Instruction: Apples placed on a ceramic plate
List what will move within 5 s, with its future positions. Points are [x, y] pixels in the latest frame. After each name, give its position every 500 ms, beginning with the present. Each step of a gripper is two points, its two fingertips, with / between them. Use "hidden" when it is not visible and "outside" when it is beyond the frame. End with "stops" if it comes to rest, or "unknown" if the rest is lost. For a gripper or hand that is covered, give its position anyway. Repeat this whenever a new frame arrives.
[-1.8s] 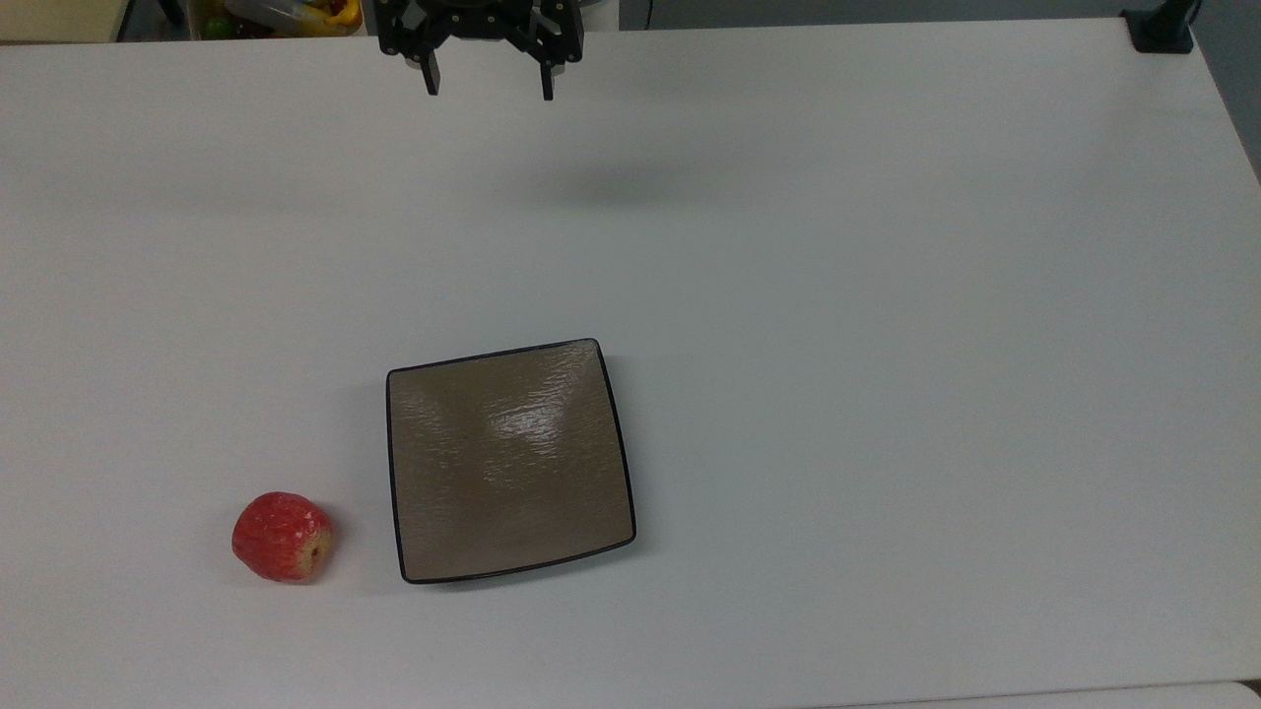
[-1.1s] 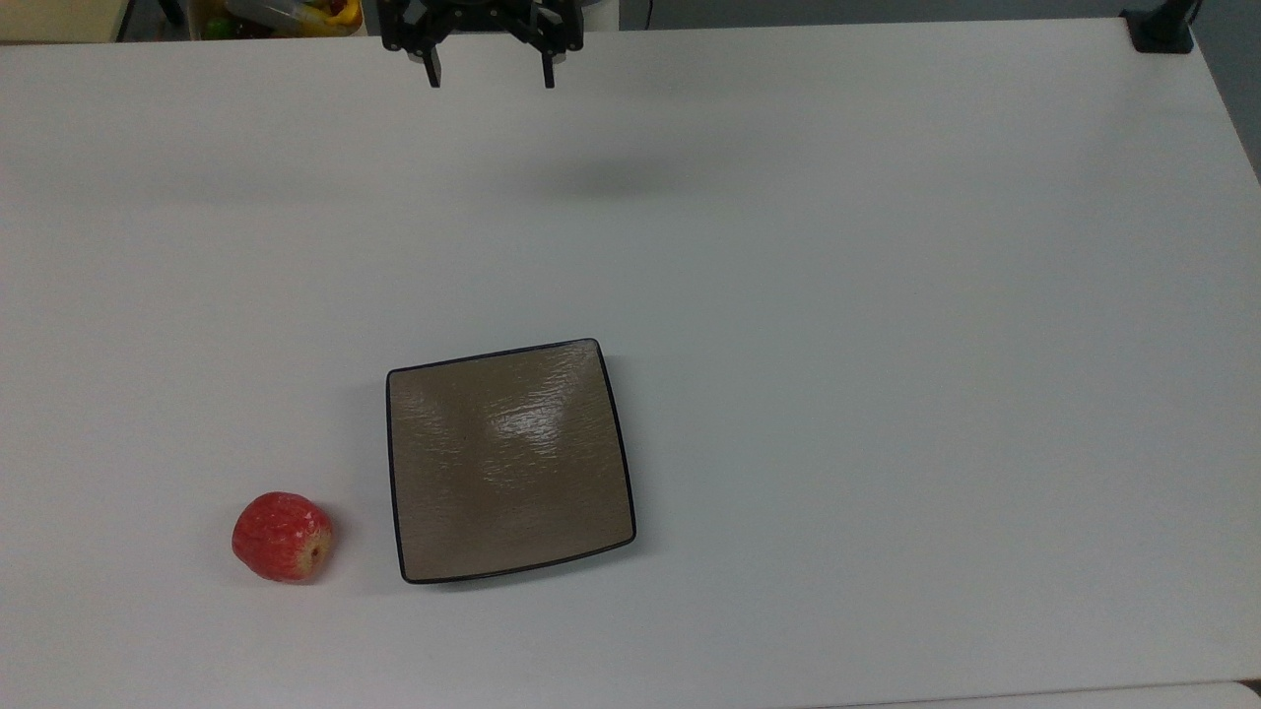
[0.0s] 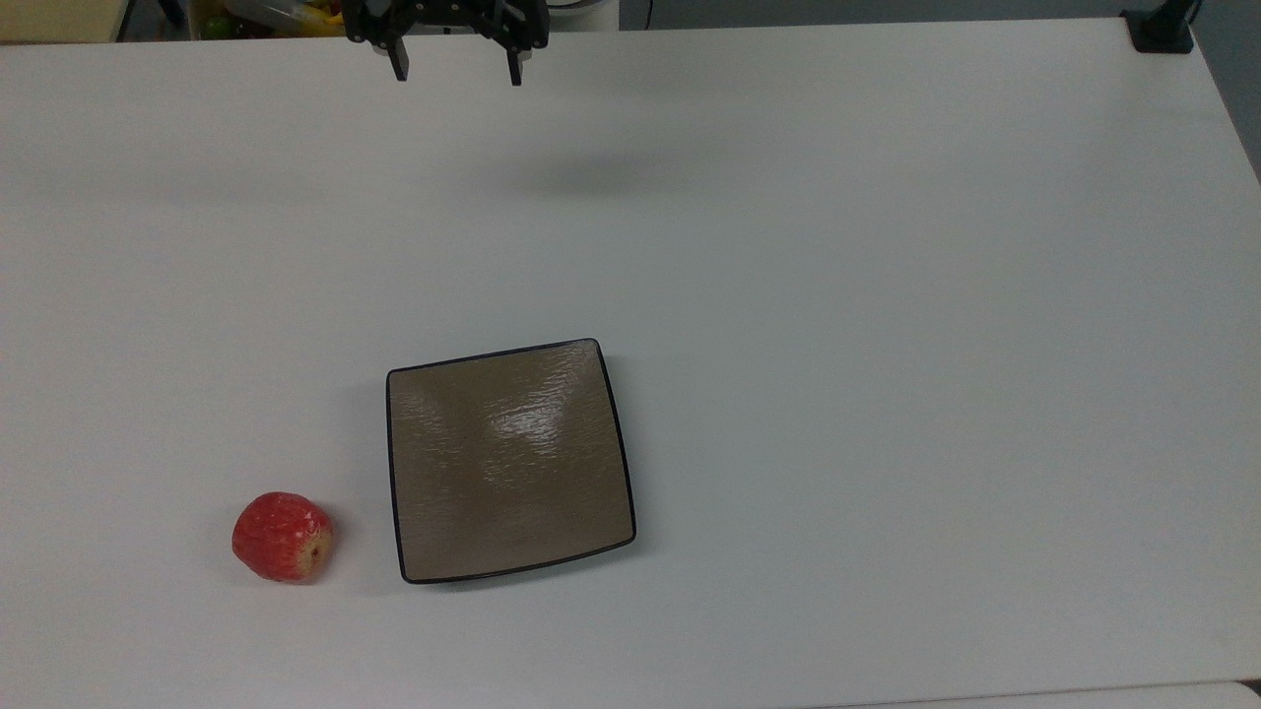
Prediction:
gripper: [408, 74]/[512, 79] [416, 113]/[517, 125] [422, 189]/[516, 216] [426, 211]/[516, 241] [412, 217]/[493, 257] [403, 232]/[480, 274] [411, 279]/[478, 327] [401, 366]/[454, 421] [305, 390]/[358, 445] [234, 414]/[296, 467] [228, 460]/[300, 507]

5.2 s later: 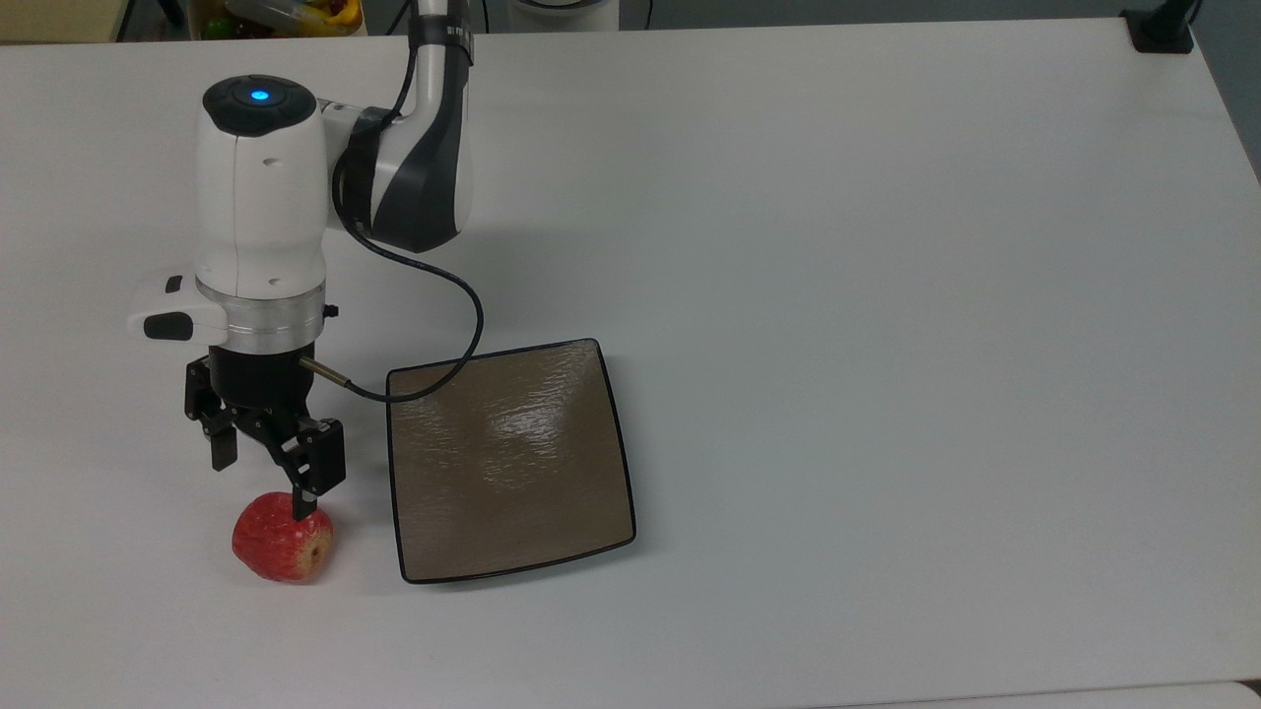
red apple: [282, 536] [282, 536] [282, 536] [282, 536] [279, 536] [272, 536] [240, 529] [260, 504] [377, 469] [471, 455] [508, 442]
gripper: [227, 467]/[301, 513] [232, 476]/[307, 520] [258, 492]/[333, 533] [256, 494]/[331, 535] [251, 504]/[327, 545] [257, 519]/[314, 549] [243, 522]/[302, 553] [220, 484]/[287, 515] [353, 447]/[425, 472] [451, 434]/[523, 454] [441, 419]/[533, 445]

